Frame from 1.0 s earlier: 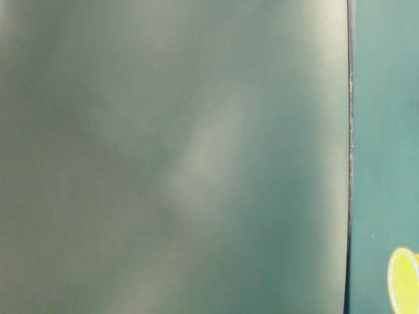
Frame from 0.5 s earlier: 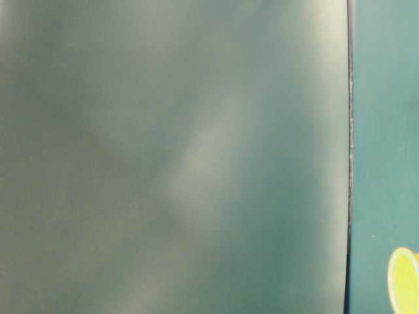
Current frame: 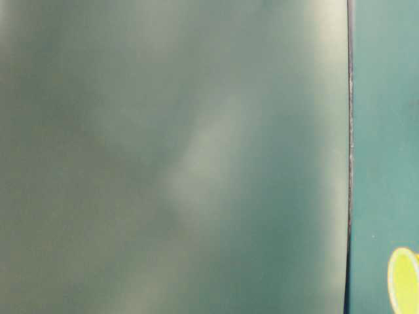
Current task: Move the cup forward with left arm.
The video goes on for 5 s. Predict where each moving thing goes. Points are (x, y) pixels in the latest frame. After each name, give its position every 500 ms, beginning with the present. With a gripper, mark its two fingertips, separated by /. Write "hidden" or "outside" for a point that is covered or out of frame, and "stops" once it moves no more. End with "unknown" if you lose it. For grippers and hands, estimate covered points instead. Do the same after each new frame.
yellow plastic cup: (406, 283) (406, 283) (406, 283) (406, 281) (406, 279) (407, 277) (411, 279) (415, 280) hidden hidden hidden
black robot gripper: outside outside outside outside outside (406, 278)/(409, 293) (410, 277)/(413, 294) (414, 276)/(416, 296) outside outside outside

